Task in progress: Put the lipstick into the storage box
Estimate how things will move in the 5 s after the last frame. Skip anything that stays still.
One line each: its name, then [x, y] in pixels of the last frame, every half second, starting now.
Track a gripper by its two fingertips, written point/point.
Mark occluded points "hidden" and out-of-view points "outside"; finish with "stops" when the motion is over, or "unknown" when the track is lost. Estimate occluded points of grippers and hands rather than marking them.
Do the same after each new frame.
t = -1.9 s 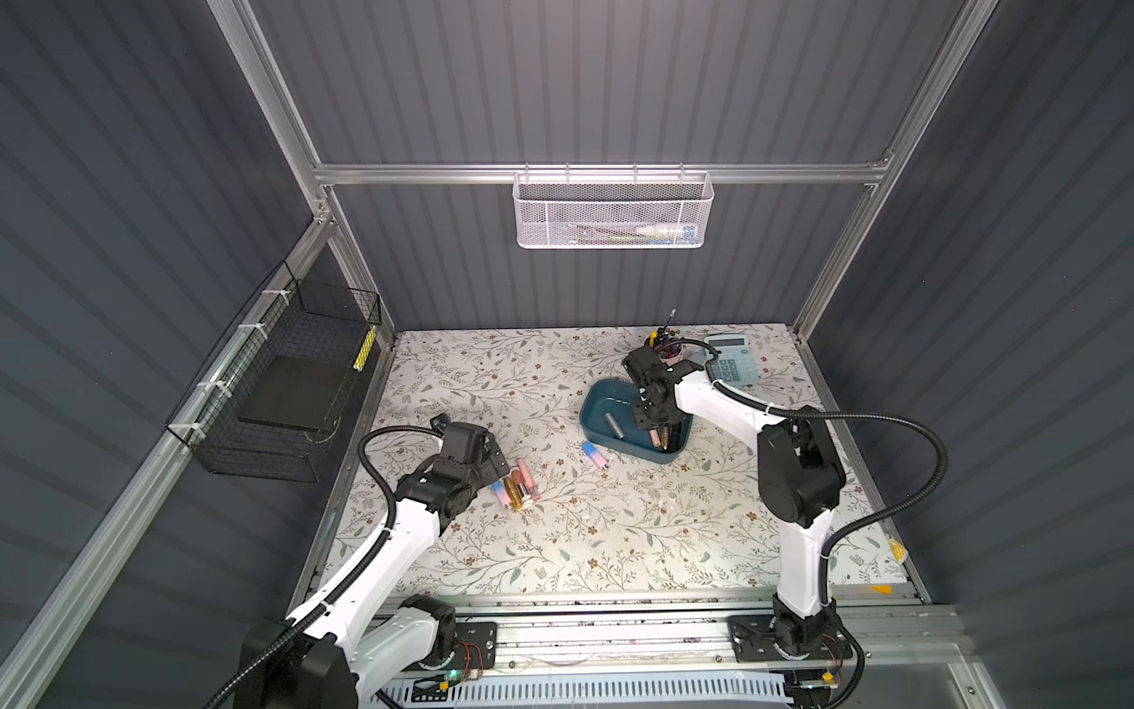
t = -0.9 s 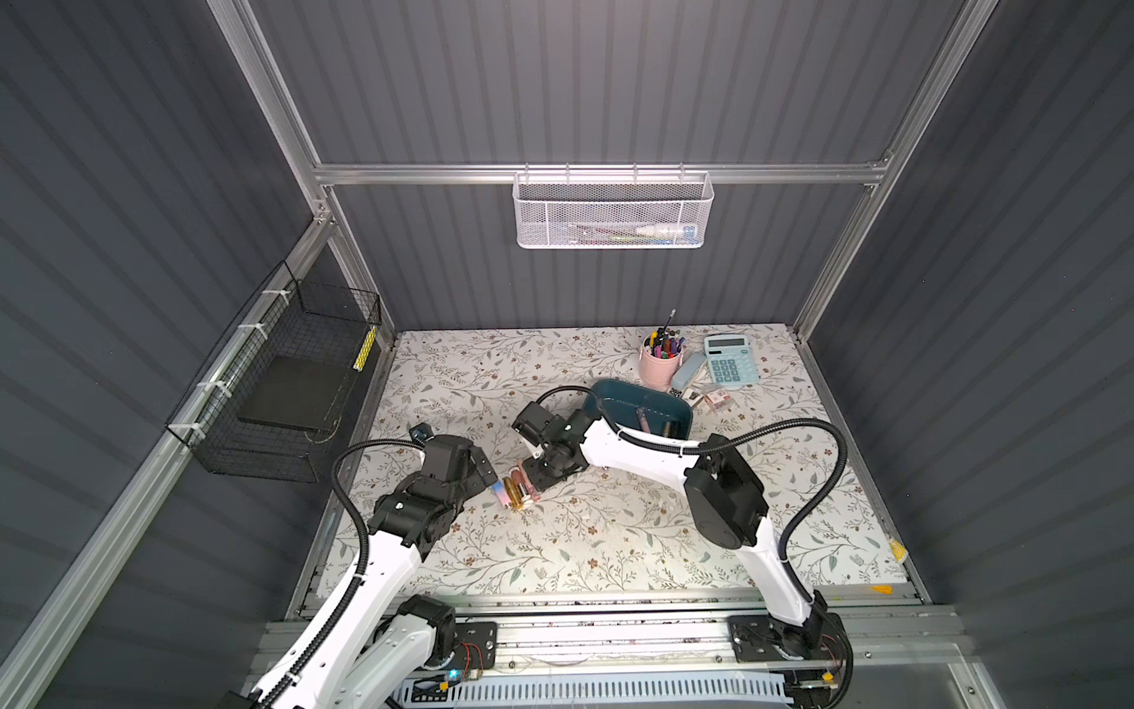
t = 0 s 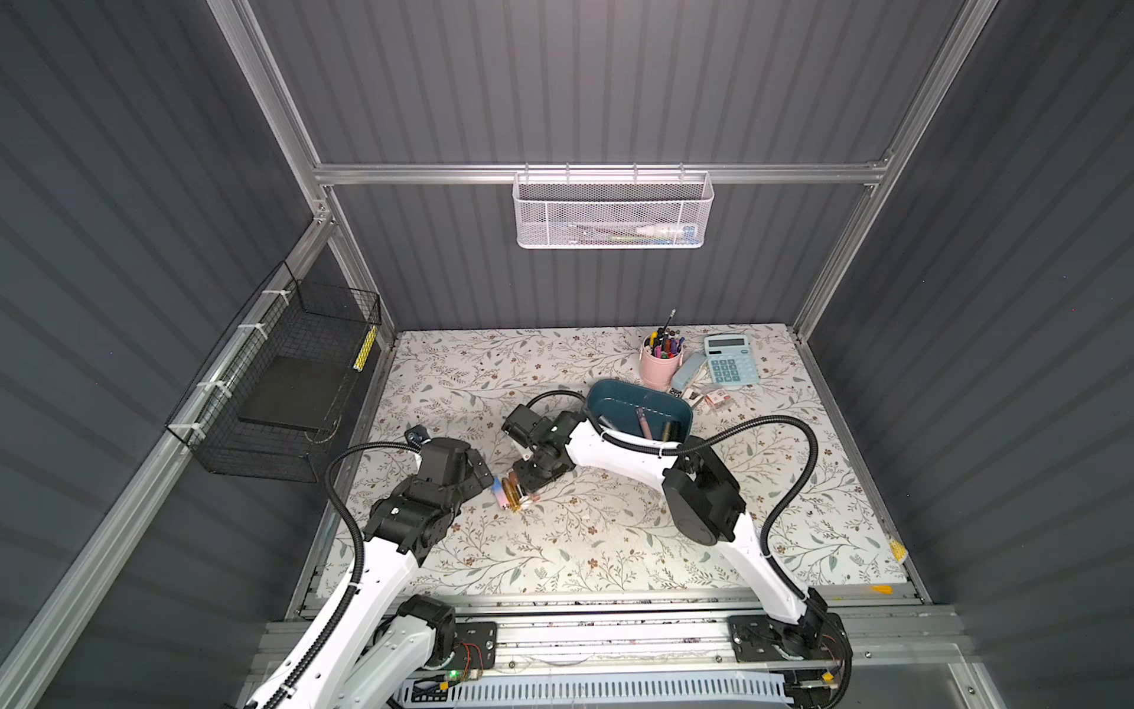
robot's right gripper: [524, 486]/[535, 479] [529, 483]/[537, 479] [531, 483]/[536, 479] [543, 472]/[549, 468] [605, 410]/[611, 408] [646, 423]/[653, 422] [651, 425]/[661, 423] [611, 425]/[622, 421] [549, 465]/[560, 460] [515, 487]/[526, 480] [519, 493]/[530, 487]

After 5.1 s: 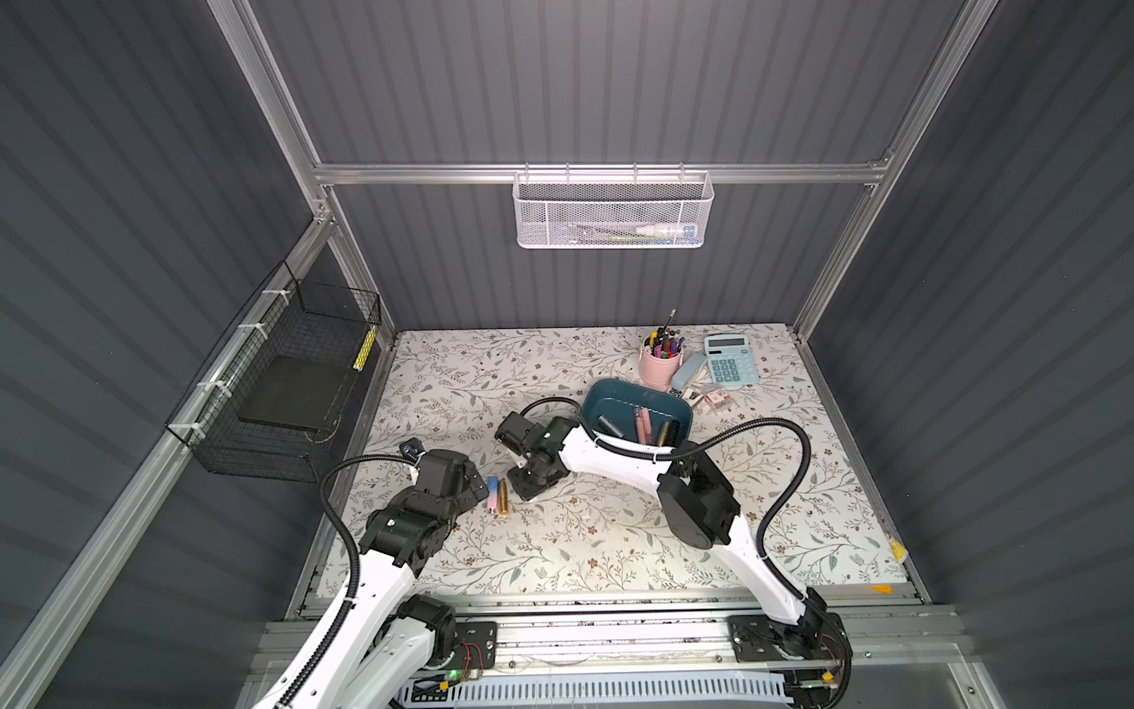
robot's left gripper: [427, 499]/[471, 475] [427, 499]/[471, 475] [429, 498]/[473, 474] [430, 496]/[474, 472] [440, 496]/[483, 473] [446, 494]/[489, 473] [451, 491]/[493, 470] [475, 488]/[501, 476] [499, 498]/[526, 486] [491, 505]/[519, 494] [490, 506]/[519, 494]
robot's right gripper: [520, 494]/[530, 487] [522, 487]/[532, 482] [531, 483]/[539, 479] [570, 424]/[579, 420] [639, 419]/[648, 417] [649, 423]/[657, 422] [648, 416]/[662, 414] [647, 427]/[662, 425] stops

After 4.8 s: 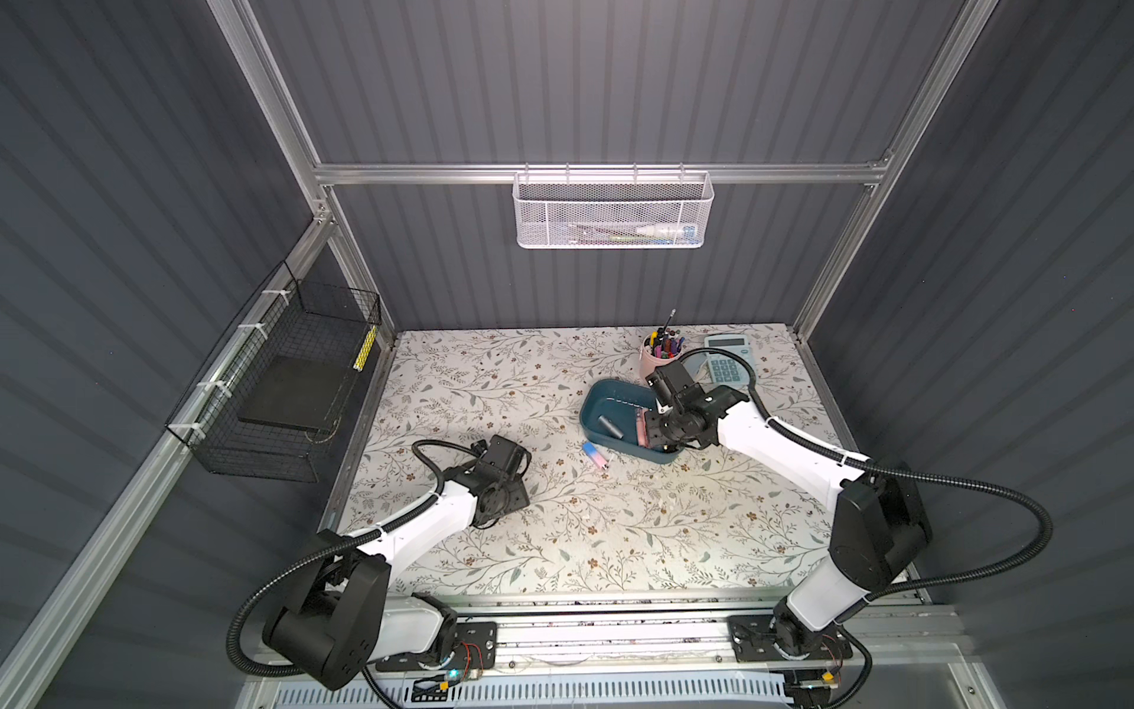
robot's left gripper: [491, 505]/[519, 493] [493, 505]/[517, 496] [500, 501]/[517, 495] [515, 485]/[521, 483] [520, 490]/[532, 486] [518, 493]/[530, 489] [523, 487]/[529, 485] [544, 435]/[551, 434] [580, 410]/[587, 409] [610, 409]/[616, 408] [609, 412]/[633, 410]
robot's right gripper: [651, 430]/[666, 428] [653, 436]/[668, 434] [655, 436]/[670, 433] [660, 435]/[675, 433] [663, 433]/[678, 431] [663, 432]/[678, 430] [663, 432]/[678, 430] [672, 437]/[687, 435] [684, 456]/[700, 454] stops

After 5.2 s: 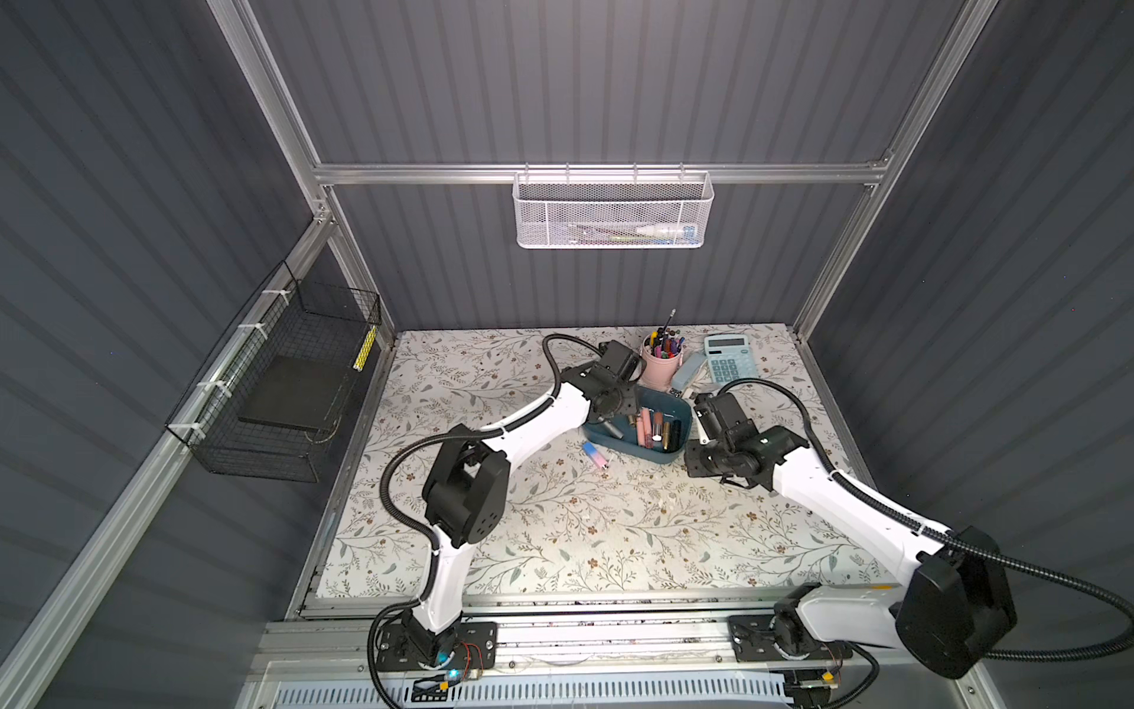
blue and pink lipstick: [595, 456] [595, 456] [595, 456] hidden hidden hidden hidden hidden hidden [627, 413] [627, 413]
robot's left gripper: [605, 400]/[629, 398] [498, 445]/[546, 435] [454, 483]/[505, 469] [443, 490]/[494, 475] [443, 491]/[494, 476] [444, 491]/[495, 476] [452, 489]/[501, 477] [459, 482]/[505, 470] [466, 479]/[511, 469] [469, 477]/[512, 466] [471, 493]/[510, 484]
robot's right gripper: [685, 458]/[702, 456] [624, 461]/[640, 455] [598, 461]/[613, 455] [591, 461]/[605, 455] [593, 463]/[603, 460] [592, 452]/[599, 449] [622, 408]/[631, 406] [636, 419]/[644, 418] [630, 417]/[643, 415] [639, 403]/[654, 401] [638, 418]/[653, 416]

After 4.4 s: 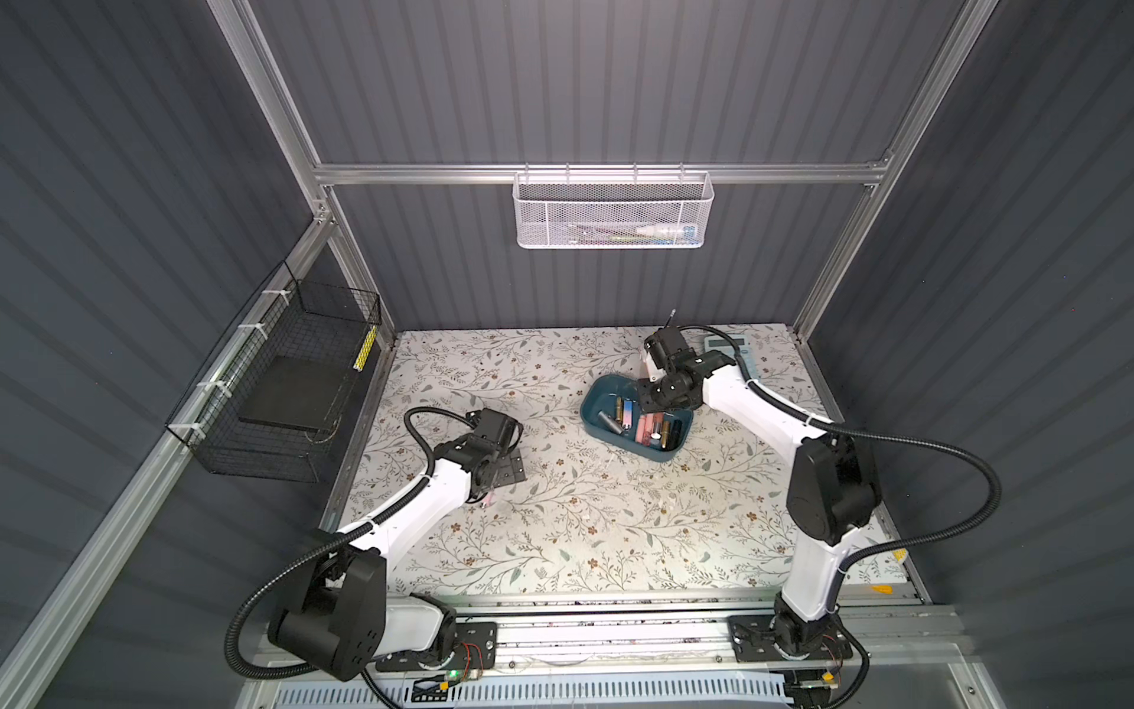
robot's left gripper: [467, 477]/[510, 466] [471, 489]/[511, 480] [477, 497]/[509, 489] [491, 493]/[500, 491] [496, 472]/[504, 470] [537, 420]/[545, 418] [586, 396]/[593, 395] [614, 405]/[622, 404] [601, 406]/[637, 404] [577, 389]/[620, 390] [457, 423]/[504, 421]
robot's right gripper: [638, 403]/[652, 402] [638, 417]/[653, 415] [643, 423]/[658, 420] [645, 428]/[660, 426] [650, 431]/[665, 429] [661, 445]/[677, 442] [667, 449]/[683, 447] [672, 449]/[688, 447] [670, 450]/[689, 448] [674, 434]/[705, 430] [710, 432]/[749, 429]

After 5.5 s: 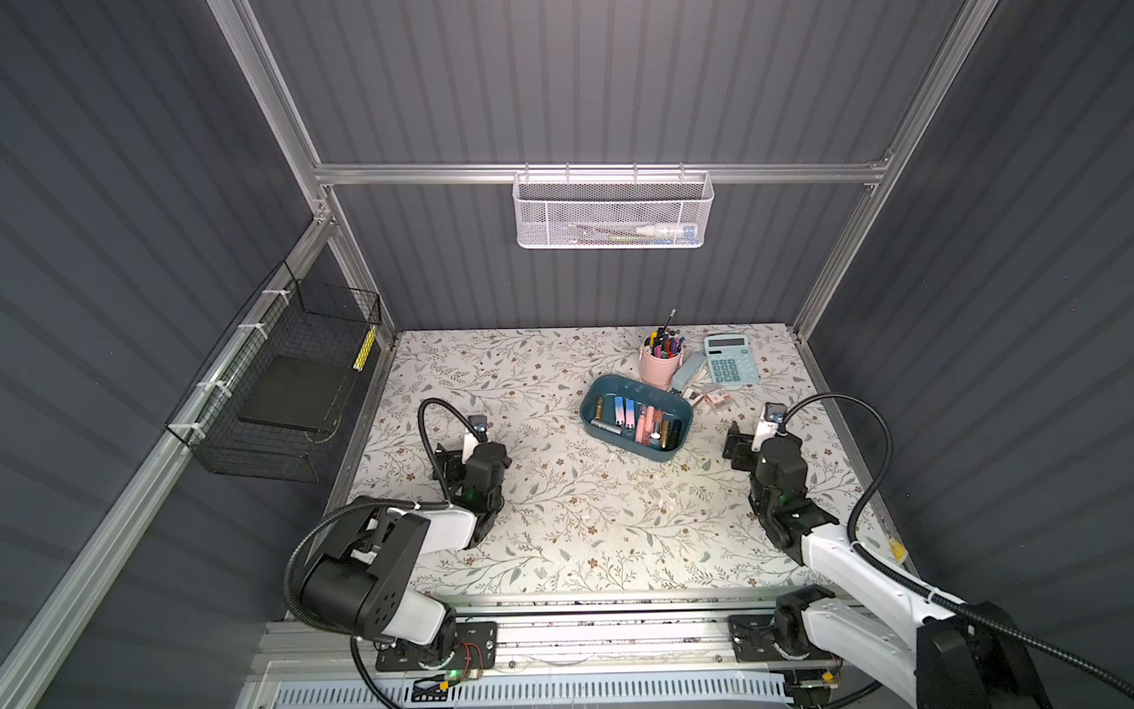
robot's left gripper: [440, 446]/[483, 441] [432, 443]/[474, 436] [423, 435]/[465, 427] stops

